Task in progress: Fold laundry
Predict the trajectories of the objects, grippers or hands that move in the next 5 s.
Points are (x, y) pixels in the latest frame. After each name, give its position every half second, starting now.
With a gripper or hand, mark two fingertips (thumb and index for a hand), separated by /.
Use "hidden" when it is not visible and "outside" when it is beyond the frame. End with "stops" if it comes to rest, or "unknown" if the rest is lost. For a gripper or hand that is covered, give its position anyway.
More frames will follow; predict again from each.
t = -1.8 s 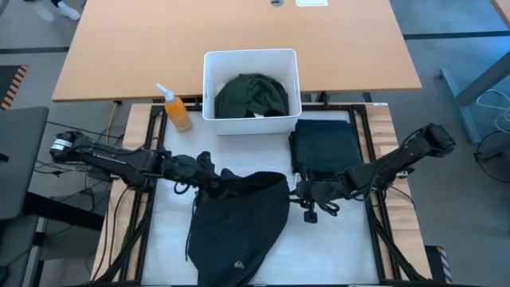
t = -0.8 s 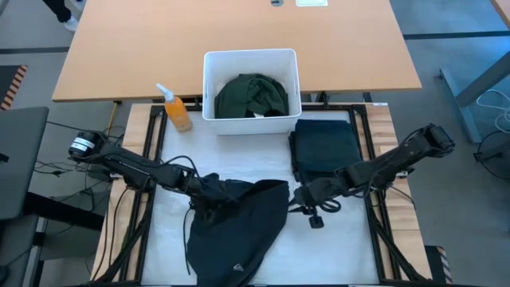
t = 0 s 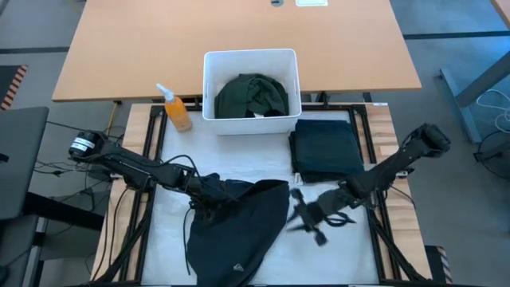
dark navy shorts: (235, 228) (234, 229) (234, 229) (233, 230) (249, 206) (263, 177) (267, 170) (268, 179) stops
robot's left gripper: (225, 207)/(225, 207) (224, 208)/(224, 208) (224, 208)/(224, 208) (224, 208)/(224, 208) (235, 195)/(235, 195) (226, 131)/(226, 131) (232, 209)/(232, 209) (223, 213)/(223, 213) (221, 205)/(221, 205) stops
robot's right gripper: (287, 233)/(284, 226) (283, 200)/(284, 186) (282, 192)/(286, 181) (276, 197)/(276, 196) (289, 181)/(288, 180) (306, 137)/(306, 136) (304, 225)/(304, 224) (296, 235)/(295, 233) (299, 233)/(298, 231) (305, 232)/(304, 228) (305, 239)/(300, 228)

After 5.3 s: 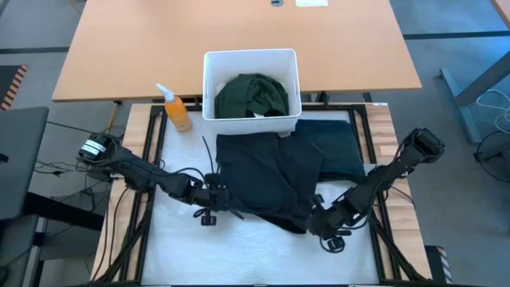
dark navy shorts: (269, 177) (269, 177) (269, 178) (269, 178) (267, 184) (265, 195) (260, 200) (255, 206) (255, 208) (255, 211) (255, 214)
robot's left gripper: (223, 201)/(223, 201) (230, 200)/(230, 200) (241, 211)/(241, 211) (242, 213)/(242, 213) (238, 221)/(238, 221) (225, 241)/(225, 241) (217, 251)/(217, 251) (205, 253)/(205, 253) (202, 251)/(202, 251) stops
robot's right gripper: (315, 234)/(310, 223) (284, 227)/(280, 215) (262, 230)/(261, 217) (247, 227)/(249, 215) (260, 221)/(262, 209) (268, 223)/(269, 213) (268, 220)/(269, 212) (274, 225)/(275, 217) (276, 246)/(277, 239) (264, 248)/(263, 239) (280, 226)/(281, 219)

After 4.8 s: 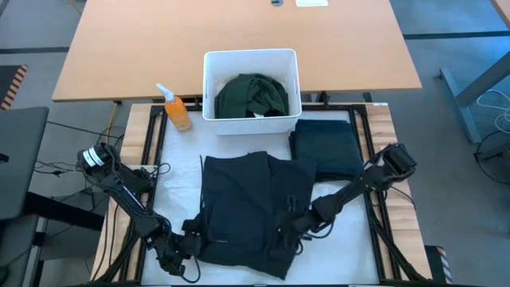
dark navy shorts: (255, 212) (256, 218) (256, 218) (256, 218) (256, 218) (259, 218) (259, 218) (265, 218) (268, 215) (271, 206) (273, 200)
human hand: outside outside outside outside outside outside outside (330, 1)/(334, 4) (289, 2)/(293, 6) (258, 2)/(262, 7) (230, 2)/(233, 6)
robot's left gripper: (199, 253)/(199, 253) (199, 253)/(199, 253) (199, 252)/(199, 252) (198, 255)/(198, 255) (201, 252)/(201, 252) (204, 246)/(204, 246) (204, 246)/(204, 246) (207, 242)/(207, 242) (208, 222)/(208, 222) (207, 190)/(207, 192) (217, 193)/(221, 202)
robot's right gripper: (277, 228)/(277, 220) (279, 252)/(279, 245) (252, 238)/(250, 229) (220, 183)/(218, 175) (215, 173)/(212, 165) (223, 165)/(219, 157) (228, 169)/(224, 162) (239, 171)/(239, 171) (273, 166)/(273, 166) (306, 144)/(306, 144) (310, 144)/(310, 144)

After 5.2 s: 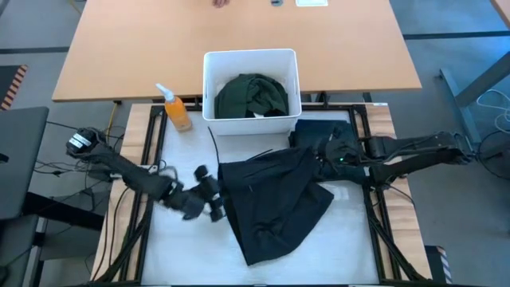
dark navy shorts: (273, 200) (273, 200) (272, 199) (269, 194) (261, 170) (258, 176) (261, 200) (261, 197) (257, 180) (254, 198) (253, 215)
robot's left gripper: (229, 182)/(233, 192) (235, 169)/(239, 183) (234, 169)/(238, 182) (235, 175)/(235, 176) (211, 157)/(211, 157) (195, 157)/(195, 157) (191, 217)/(191, 217) (209, 157)/(209, 158) (206, 187)/(205, 188) (205, 192)/(204, 193) (197, 175)/(197, 176)
robot's right gripper: (308, 147)/(308, 147) (306, 149)/(306, 148) (305, 148)/(305, 148) (304, 146)/(304, 145) (310, 117)/(310, 117) (316, 123)/(316, 122) (334, 191)/(334, 191) (316, 120)/(316, 120) (319, 158)/(319, 158) (339, 191)/(339, 190) (300, 152)/(300, 151)

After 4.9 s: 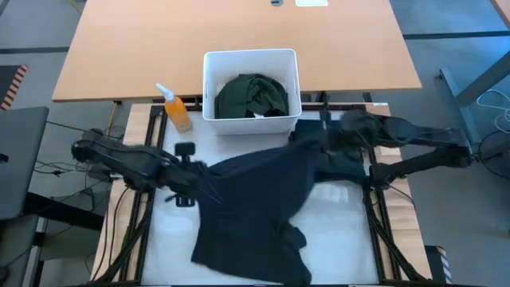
dark navy shorts: (253, 213) (253, 222) (253, 232) (252, 239) (246, 240) (241, 242) (241, 237) (239, 220) (237, 210) stops
robot's left gripper: (199, 174)/(199, 174) (198, 179)/(198, 179) (199, 233)/(199, 233) (198, 240)/(198, 240) (194, 243)/(192, 249) (194, 240)/(193, 247) (212, 234)/(212, 242) (208, 215)/(210, 222) (211, 210)/(212, 217) (212, 209)/(213, 217) (232, 214)/(233, 221)
robot's right gripper: (301, 147)/(301, 147) (309, 195)/(309, 194) (307, 251)/(307, 251) (306, 266)/(306, 262) (293, 260)/(292, 253) (281, 258)/(280, 252) (275, 250)/(273, 243) (281, 215)/(280, 209) (290, 206)/(292, 202) (287, 200)/(295, 192) (271, 208)/(277, 199)

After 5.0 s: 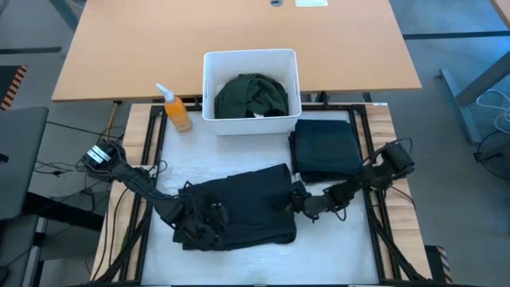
dark navy shorts: (237, 210) (236, 217) (260, 215) (269, 214) (267, 216) (262, 218) (262, 220) (262, 221) (262, 221) (262, 221) (261, 225)
robot's left gripper: (232, 214)/(233, 221) (233, 212)/(235, 219) (262, 215)/(263, 222) (279, 217)/(280, 223) (239, 212)/(239, 215) (241, 220)/(241, 221) (239, 223)/(239, 223) stops
robot's right gripper: (271, 208)/(277, 199) (265, 212)/(266, 211) (272, 207)/(272, 206) (270, 203)/(270, 202) (264, 200)/(265, 200) (237, 212)/(238, 210) (241, 217)/(241, 215) (248, 218)/(250, 211) (283, 213)/(287, 202) (303, 217)/(304, 216) (273, 232)/(273, 232)

